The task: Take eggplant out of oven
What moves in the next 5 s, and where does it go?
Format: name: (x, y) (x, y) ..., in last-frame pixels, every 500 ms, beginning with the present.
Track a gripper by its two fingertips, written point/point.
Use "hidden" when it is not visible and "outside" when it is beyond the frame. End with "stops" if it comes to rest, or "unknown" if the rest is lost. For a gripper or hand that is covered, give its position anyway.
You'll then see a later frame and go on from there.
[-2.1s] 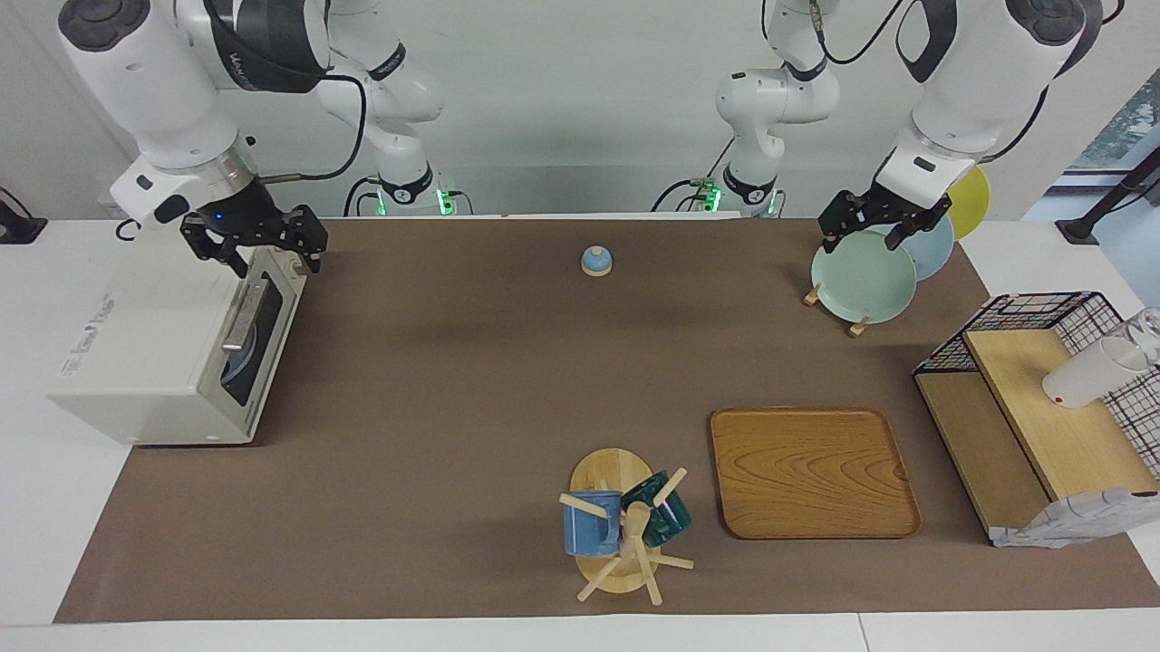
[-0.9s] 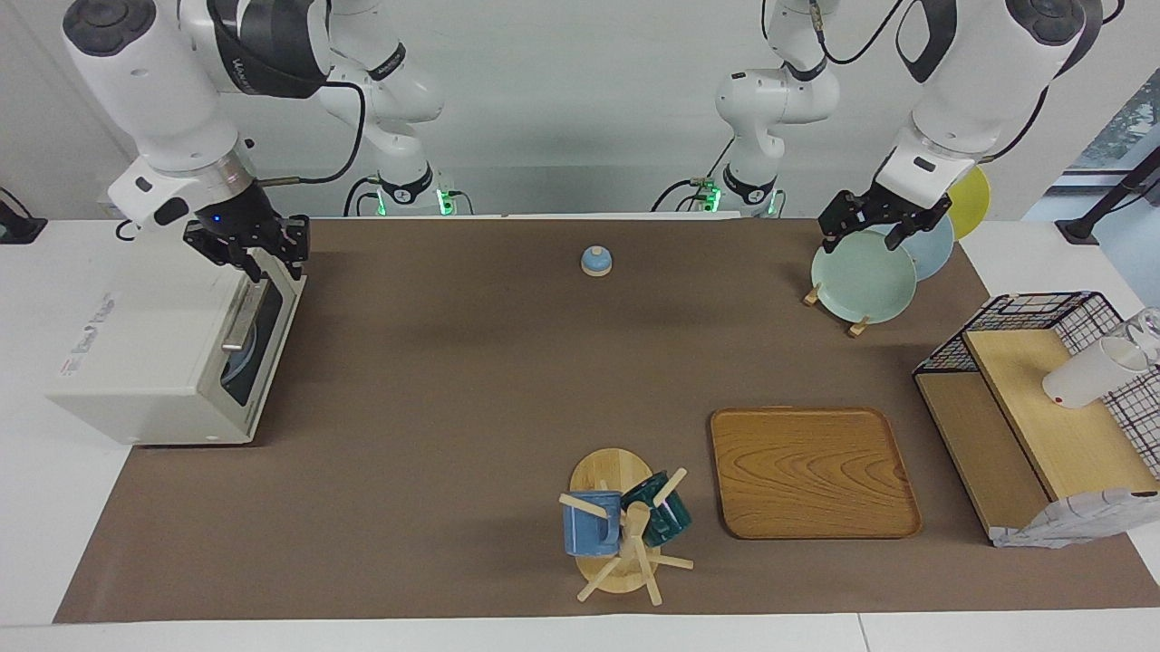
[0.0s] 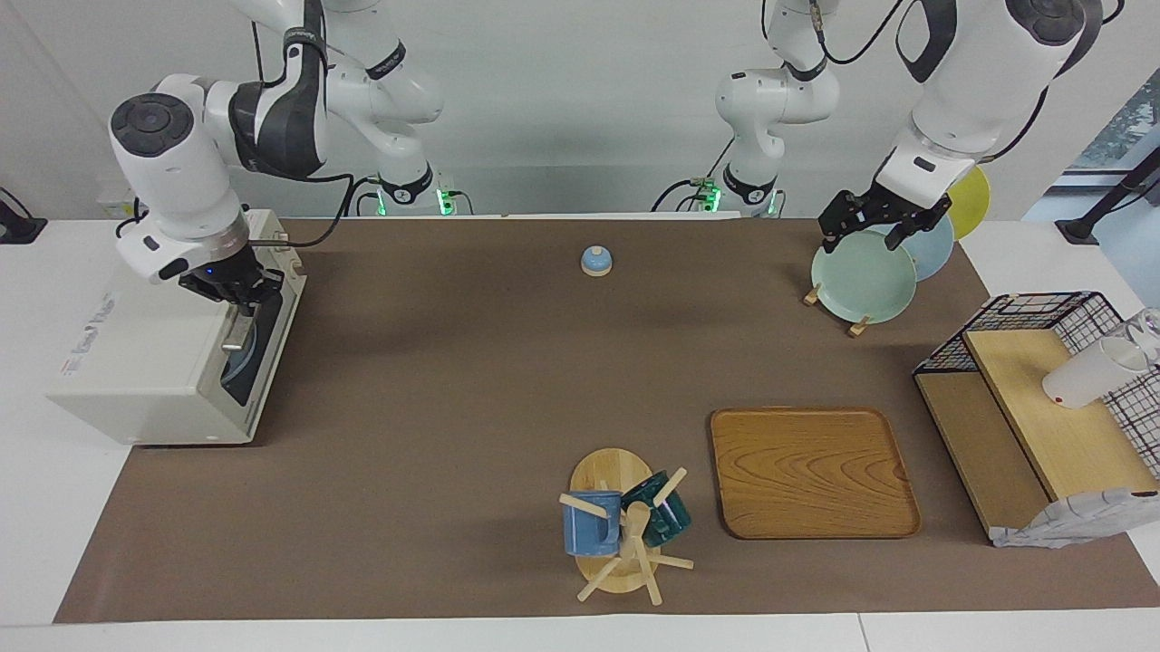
oven door with glass window: (256, 344) (256, 344) (256, 344) (260, 344) (276, 345) (295, 351) (308, 359) stops
light blue plate: (221, 348) (221, 348) (221, 348) (221, 348) (225, 348) (239, 348) (248, 350) (255, 351) stops
dark purple eggplant: hidden hidden hidden hidden (215, 353) (231, 352) (243, 353) (251, 355) stops
robot's right gripper: (248, 311)/(249, 311) (249, 314)/(250, 314) (252, 314)/(253, 314) (263, 317)/(264, 317) (307, 329)/(307, 329) (348, 355)/(349, 355) (363, 369)/(364, 369) (371, 374)/(372, 374) (341, 334)/(366, 335) (294, 339)/(338, 341) (298, 344)/(330, 345)

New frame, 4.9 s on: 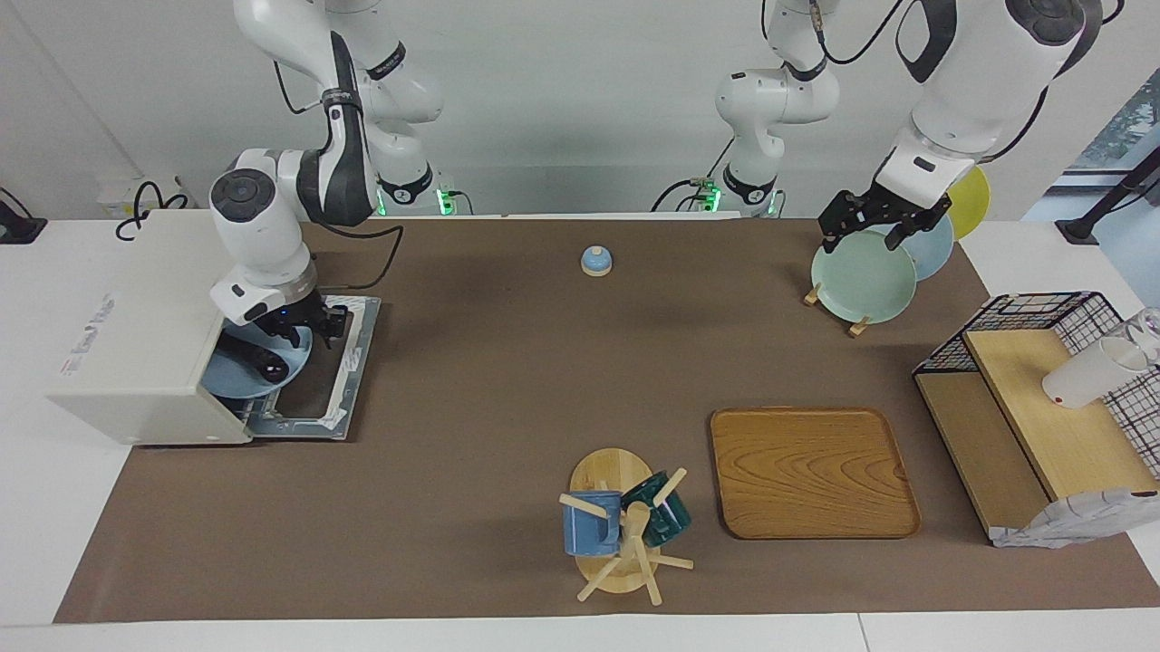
light blue plate: (259, 353) (261, 350) (286, 350) (392, 336) (488, 326) (564, 336) (596, 346) stops
dark purple eggplant: (252, 355) (255, 352) (275, 350) (381, 343) (478, 333) (554, 343) (588, 352) (595, 347) stops
robot's left gripper: (832, 247)/(889, 243) (832, 247)/(889, 243) (832, 247)/(889, 243) (832, 247)/(890, 243) (832, 247)/(890, 243) (834, 250)/(892, 246) (836, 252)/(894, 248) (844, 254)/(901, 249) (838, 263)/(890, 252) (767, 303)/(808, 279) (688, 365)/(715, 328)
robot's right gripper: (296, 343)/(331, 344) (311, 344)/(319, 344) (340, 335)/(341, 335) (441, 324)/(442, 324) (566, 321)/(567, 321) (622, 328)/(623, 328) (639, 333)/(642, 333) (615, 334)/(633, 333) (483, 336)/(484, 336) (401, 343)/(402, 343) (391, 356)/(392, 356)

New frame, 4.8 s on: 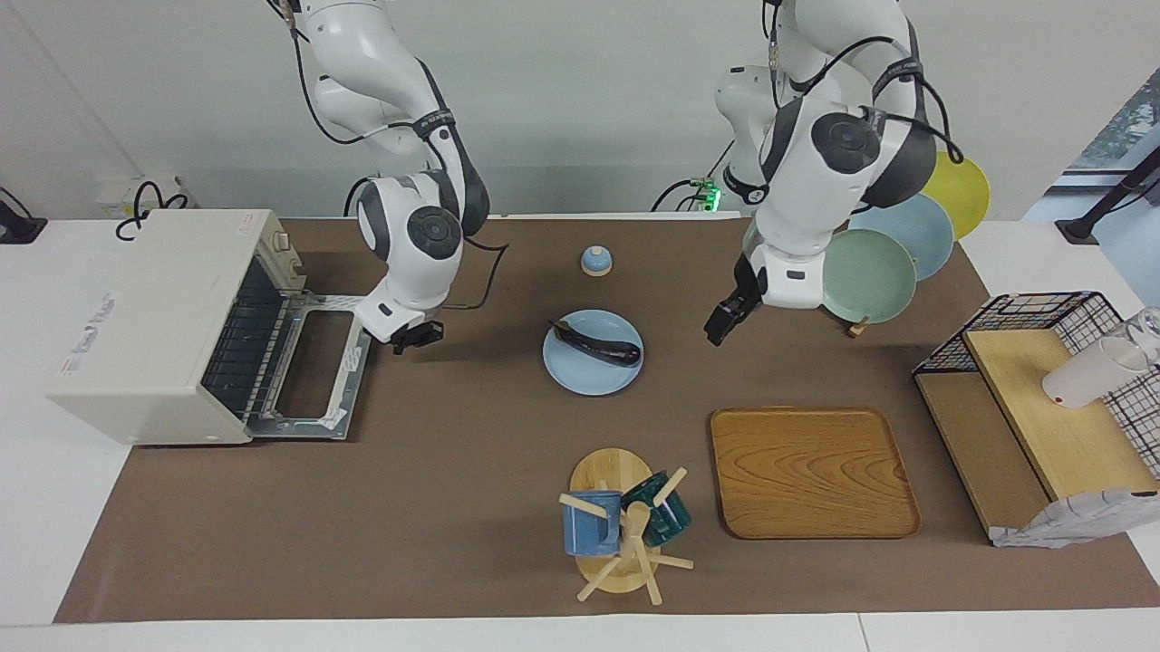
oven door with glass window: (314, 366) (314, 366) (314, 366) (313, 365) (308, 359) (278, 346) (256, 344) stops
dark purple eggplant: (596, 346) (596, 346) (596, 346) (596, 346) (596, 346) (596, 346) (596, 346) (595, 348) (602, 349) (653, 353) (772, 403)
robot's left gripper: (715, 344)/(749, 311) (642, 381)/(667, 342) (616, 391)/(633, 350) (605, 387)/(618, 346) (606, 385)/(618, 344) (606, 383)/(617, 342) (606, 378)/(615, 337) (603, 378)/(609, 344) (607, 372)/(611, 356) (689, 376)/(698, 360) (801, 424)/(816, 412)
robot's right gripper: (396, 353)/(396, 353) (384, 357)/(384, 357) (376, 360)/(376, 360) (370, 360)/(371, 360) (364, 349)/(364, 349) (296, 313)/(297, 313) (259, 284)/(267, 283) (276, 258)/(322, 251) (268, 262)/(333, 254) stops

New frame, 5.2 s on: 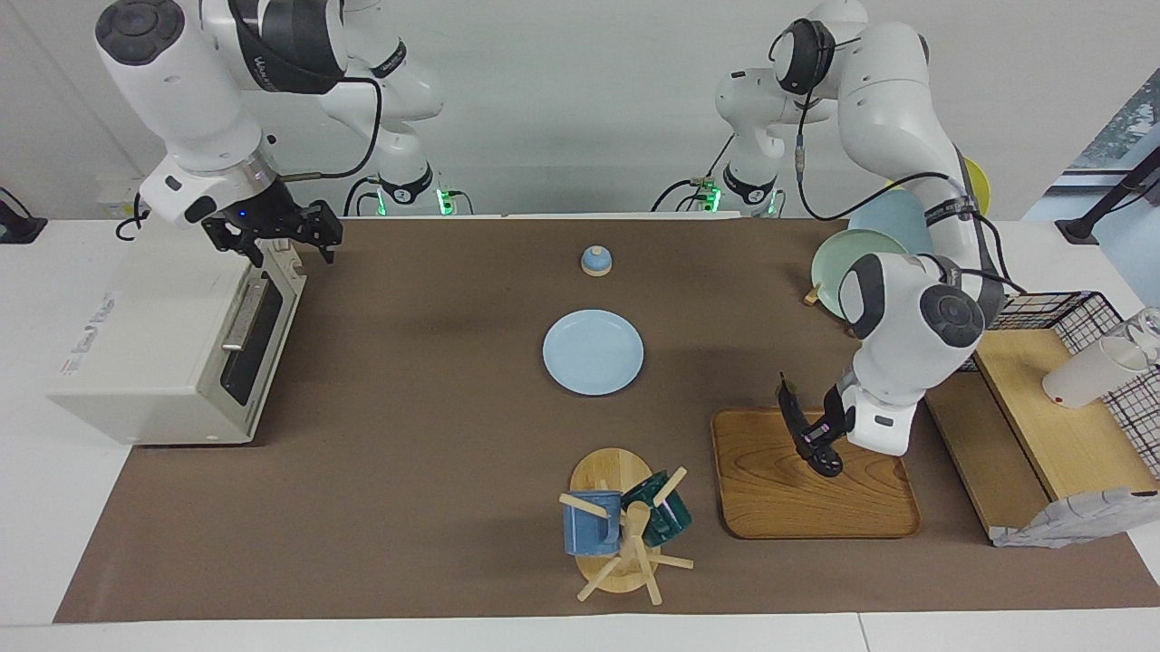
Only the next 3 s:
dark purple eggplant: (808, 433) (814, 450) stops
robot's left gripper: (807, 453)/(823, 443) (810, 469)/(828, 462) (801, 467)/(836, 456) (839, 402)/(891, 386) (859, 293)/(914, 278) (842, 266)/(895, 252) (833, 238)/(884, 227)
robot's right gripper: (261, 262)/(327, 258) (246, 256)/(312, 254) (237, 250)/(303, 249) stops

